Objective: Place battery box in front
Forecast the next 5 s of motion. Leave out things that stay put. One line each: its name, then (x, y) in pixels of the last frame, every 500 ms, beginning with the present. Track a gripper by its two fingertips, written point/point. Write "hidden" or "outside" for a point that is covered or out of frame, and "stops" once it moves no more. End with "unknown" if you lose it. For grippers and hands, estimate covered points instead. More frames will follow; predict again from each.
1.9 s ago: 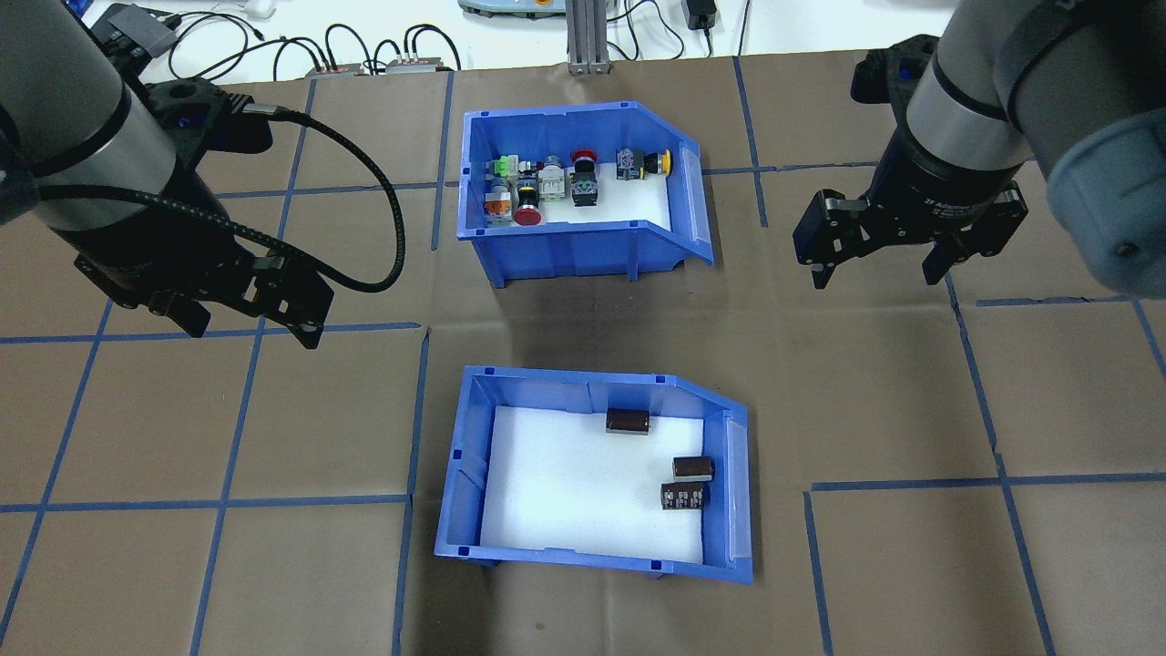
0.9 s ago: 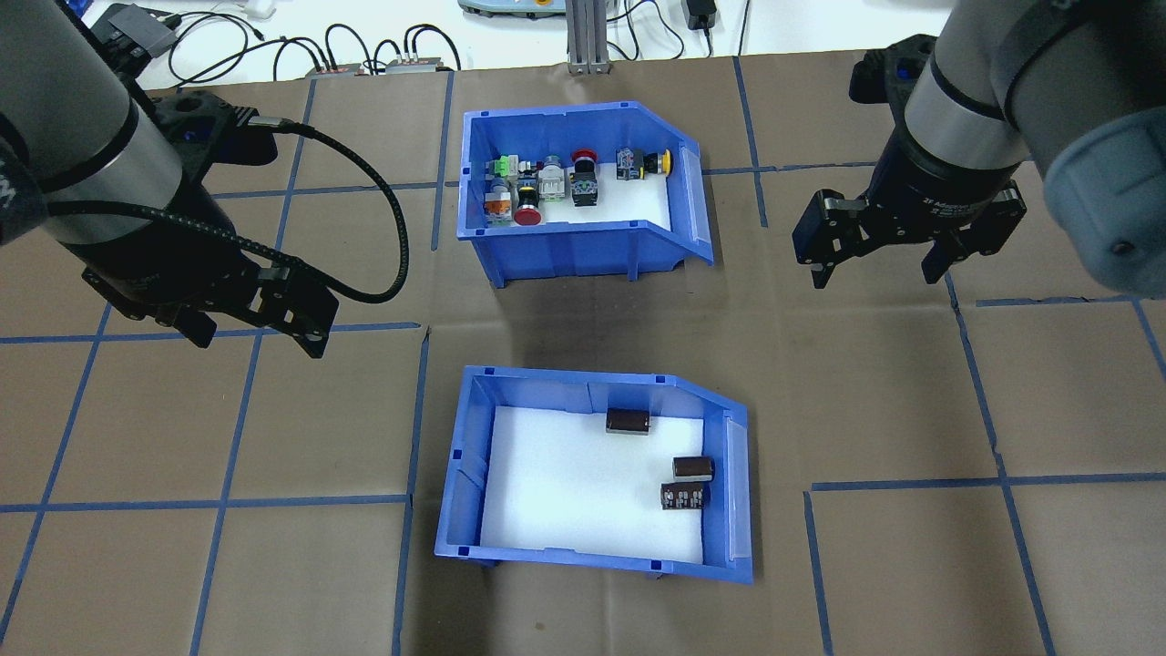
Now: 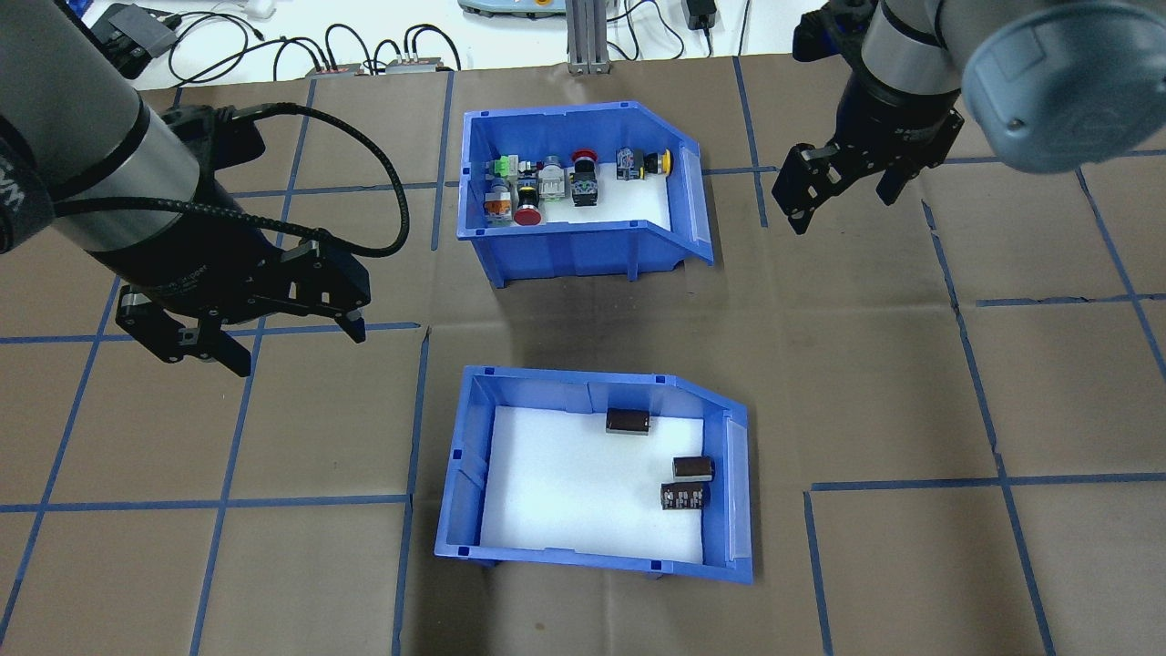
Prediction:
blue bin with black batteries: (594, 474) (594, 474) (594, 474) (594, 474) (594, 474) (594, 472) (592, 457) (576, 434) (543, 417) (508, 402) (455, 363)
blue bin with colorful push buttons: (583, 191) (583, 191) (583, 191) (583, 191) (583, 191) (583, 191) (583, 191) (583, 191) (583, 185) (615, 129) (746, 79)
robot's left gripper: (252, 365)/(356, 336) (313, 428)/(394, 350) (440, 524)/(482, 434) (519, 583)/(540, 492) (538, 596)/(554, 514) (550, 574)/(553, 559) (566, 556)/(566, 556) (534, 513)/(534, 513) (489, 496)/(489, 496) (453, 482)/(453, 482) (402, 442)/(402, 442)
robot's right gripper: (799, 226)/(881, 200) (779, 173)/(840, 133) (720, 140)/(756, 89) (627, 160)/(643, 103) (554, 211)/(557, 152) (537, 262)/(539, 206) (549, 273)/(550, 216) (558, 252)/(559, 243) (563, 235)/(563, 233) (589, 180)/(589, 178) (720, 123)/(720, 121)

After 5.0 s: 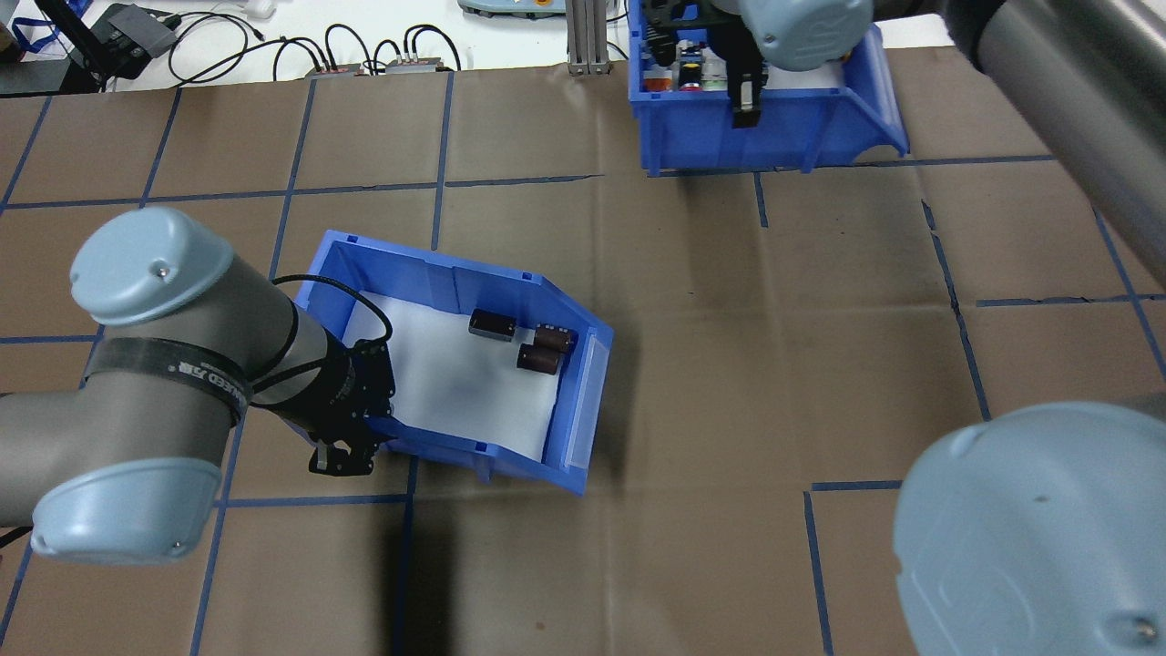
blue bin with black batteries: (450, 359) (431, 285) (483, 227) (560, 172) (600, 167) (612, 174) (607, 192) stops
blue bin with colorful push buttons: (762, 75) (888, 86) (938, 139) (969, 207) (976, 233) (977, 242) (970, 263) (930, 292) (846, 339) (765, 379) (701, 401)
robot's left gripper: (398, 437)/(398, 437) (381, 360)/(381, 360) (449, 288)/(449, 288) (547, 226)/(547, 226) (592, 216)/(592, 216) (595, 240)/(594, 216) (588, 257)/(588, 197) (566, 252)/(573, 187) (446, 290)/(501, 228) (328, 270)/(420, 250) (237, 271)/(338, 274)
robot's right gripper: (735, 121)/(735, 119) (880, 132)/(880, 130) (942, 187)/(941, 185) (979, 266)/(978, 263) (983, 296)/(983, 293) (981, 301)/(980, 298) (976, 323)/(975, 319) (930, 358)/(929, 354) (833, 411)/(832, 406) (749, 457)/(748, 451) (682, 487)/(682, 482)

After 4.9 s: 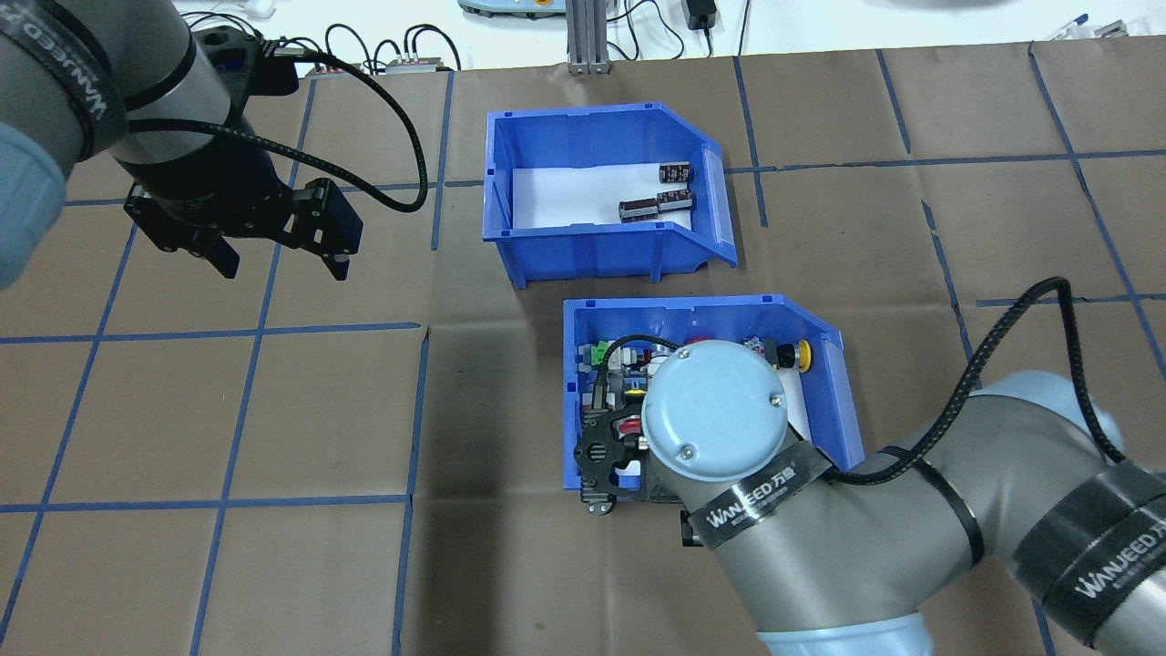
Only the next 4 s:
blue bin with colorful push buttons: (709, 399) (666, 410) (658, 424) stops
robot's left gripper: (243, 269)/(344, 272) (253, 296)/(353, 298) (246, 344)/(346, 354) (203, 323)/(309, 332) (199, 306)/(305, 313) stops
robot's right gripper: (693, 483)/(693, 478) (643, 521)/(643, 464) (638, 540)/(638, 455) (649, 511)/(654, 425) (688, 427)/(705, 343) (770, 322)/(824, 255) (797, 275)/(883, 244) (794, 237)/(889, 229) (814, 211)/(912, 209)

